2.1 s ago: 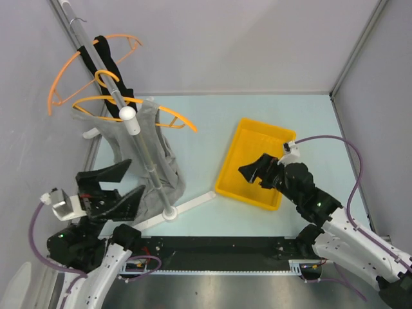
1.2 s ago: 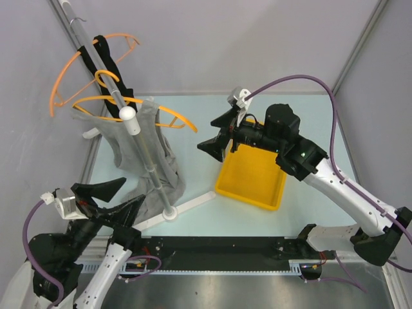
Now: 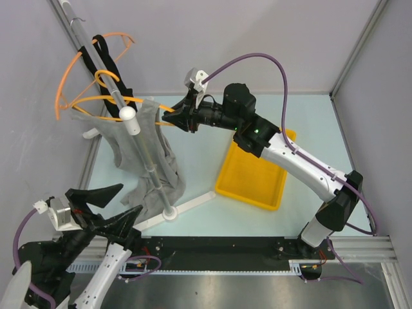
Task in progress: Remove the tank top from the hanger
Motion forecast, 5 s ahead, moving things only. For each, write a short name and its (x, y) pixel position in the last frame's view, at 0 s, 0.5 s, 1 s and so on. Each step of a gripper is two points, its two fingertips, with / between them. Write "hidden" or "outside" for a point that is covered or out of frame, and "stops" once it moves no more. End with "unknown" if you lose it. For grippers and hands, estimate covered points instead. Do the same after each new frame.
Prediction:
grey tank top: (144, 157) (142, 155) (125, 145) (119, 142) (122, 146) (141, 153) (159, 158) (169, 158) (171, 159) stops
yellow-orange plastic hanger: (129, 106) (125, 101) (106, 91) (97, 90) (102, 93) (141, 97) (172, 101) (188, 106) (191, 108) (192, 109) (196, 108)
robot's left gripper: (123, 184)/(140, 203) (122, 185)/(140, 204) (98, 185)/(117, 188) (88, 190)/(105, 181) (93, 186)/(113, 176) (117, 177)/(138, 170) (135, 153)/(151, 141) (131, 129)/(144, 116) (140, 114)/(147, 104) (142, 106)/(146, 99) (140, 103)/(140, 103)
robot's right gripper: (162, 118)/(164, 114) (158, 111)/(159, 108) (142, 102)/(143, 99) (130, 96)/(131, 93) (128, 103)/(129, 101) (166, 130)/(167, 129) (211, 111)/(212, 110) (222, 120)/(223, 119) (223, 125)/(224, 123) (223, 128)/(224, 126) (229, 127)/(230, 125)

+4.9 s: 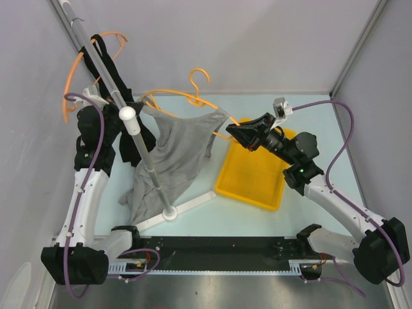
grey tank top: (173, 160) (175, 158) (180, 168) (182, 172) (179, 179) (177, 183) (174, 184) (170, 187) stops
yellow-orange plastic hanger: (194, 108) (207, 109) (211, 107) (208, 113) (196, 131) (187, 139) (174, 145) (161, 182) stops
robot's left gripper: (141, 103)/(141, 103) (137, 103)/(137, 103) (148, 119)/(159, 113) (141, 120)/(158, 117) (158, 124)/(170, 129) (164, 138)/(169, 140) (151, 139)/(158, 140) (149, 139)/(149, 139) (151, 162)/(159, 158) stops
robot's right gripper: (227, 126)/(229, 125) (242, 133)/(244, 131) (234, 127)/(236, 125) (242, 126)/(243, 125) (231, 133)/(231, 132) (221, 130)/(221, 130) (212, 114)/(218, 115) (207, 120)/(223, 116) (191, 162)/(202, 160) (184, 193)/(191, 195) (185, 192)/(187, 193)

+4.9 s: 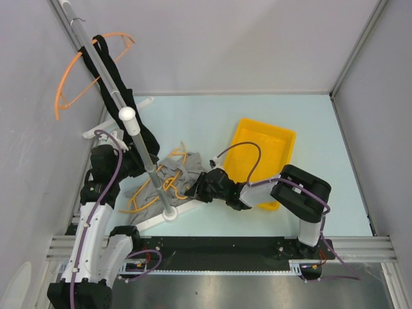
grey tank top: (170, 187) (170, 187) (172, 182) (173, 181) (173, 180) (172, 181) (171, 181) (171, 182) (175, 174) (179, 165) (197, 110)
yellow-orange plastic hanger: (161, 181) (160, 171) (178, 138) (182, 134) (178, 134) (171, 140) (167, 144) (172, 148) (170, 152) (152, 148) (131, 150)
robot's left gripper: (150, 161)/(157, 158) (151, 160)/(162, 156) (165, 158)/(178, 156) (166, 142)/(180, 145) (178, 146)/(187, 150) (180, 151)/(180, 151) (175, 152)/(175, 152) (180, 158)/(180, 158) (178, 162)/(178, 162) (167, 158)/(167, 158) (143, 151)/(143, 151)
robot's right gripper: (185, 193)/(189, 195) (182, 184)/(182, 184) (201, 146)/(201, 146) (205, 139)/(206, 139) (205, 136)/(205, 136) (201, 133)/(210, 139) (200, 147)/(212, 141) (179, 156)/(186, 148) (198, 118)/(198, 118) (217, 97)/(217, 97) (209, 32)/(209, 32)

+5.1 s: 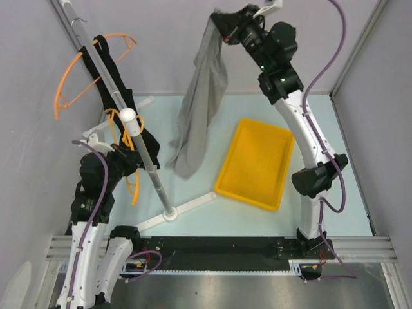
grey tank top: (201, 98) (239, 63) (259, 88) (259, 129) (256, 147) (255, 158) (255, 163) stops
yellow-orange plastic hanger: (127, 151) (126, 153) (121, 162) (107, 157) (105, 144) (116, 130) (116, 162) (125, 169) (152, 136) (167, 128) (171, 135)
robot's left gripper: (141, 152)/(141, 152) (140, 154)/(140, 154) (135, 158)/(135, 158) (122, 153)/(122, 153) (124, 148)/(124, 148) (131, 134)/(131, 134) (118, 173)/(118, 173) (136, 164)/(136, 164) (164, 131)/(164, 131) (173, 135)/(173, 135) (178, 143)/(178, 143)
robot's right gripper: (213, 15)/(213, 15) outside outside (269, 48)/(269, 48) (263, 85)/(264, 85) (250, 100)/(263, 93) (222, 98)/(234, 86) (196, 118)/(200, 104) (202, 119)/(208, 106) (197, 128)/(200, 113) (192, 119)/(204, 99)

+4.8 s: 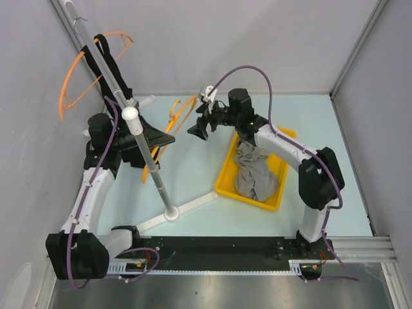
yellow-orange plastic hanger: (169, 132) (174, 138) (174, 139) (173, 136) (172, 134) (154, 141) (124, 152) (119, 148) (120, 140) (124, 139) (132, 137)
robot's left gripper: (175, 138)/(175, 138) (181, 146)/(181, 146) (176, 135)/(179, 133) (143, 127)/(158, 128) (149, 131)/(164, 134) (150, 137)/(159, 138) (102, 163)/(111, 157) (56, 170)/(66, 166) (89, 137)/(100, 134) (97, 148)/(108, 147) (67, 150)/(88, 145)
robot's right gripper: (189, 130)/(197, 111) (192, 116)/(203, 95) (195, 114)/(196, 113) (197, 116)/(198, 115) (202, 115)/(202, 114) (202, 118)/(204, 110) (213, 102)/(231, 84) (217, 104)/(236, 86) (217, 106)/(236, 88) (215, 107)/(235, 88) (215, 109)/(234, 91)

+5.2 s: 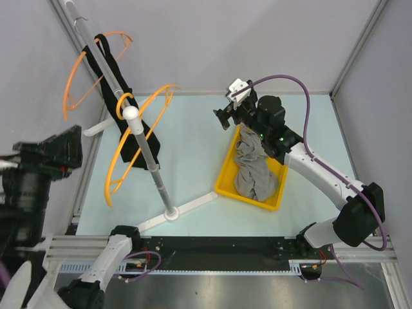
yellow-orange plastic hanger: (136, 134) (137, 142) (127, 139) (139, 142) (131, 137) (131, 137) (127, 139) (136, 141) (129, 141) (147, 132) (133, 140)
orange hanger with metal hook: (96, 64) (100, 63) (95, 64) (98, 60) (101, 57) (101, 61) (104, 59) (102, 63) (99, 65) (103, 61) (96, 64)
white and grey clothes rack: (134, 127) (140, 123) (133, 128) (135, 127) (135, 127) (134, 127) (131, 128) (133, 127) (134, 127) (140, 121) (137, 126)
robot's left gripper: (58, 132)/(78, 122) (75, 72)/(98, 57) (47, 79)/(68, 60) (64, 90)/(84, 76) (76, 89)/(92, 81) (84, 90)/(97, 85) (96, 86)/(98, 85) (88, 80)/(90, 79) (80, 75)/(82, 75) (83, 66)/(85, 65) (80, 73)/(83, 73)

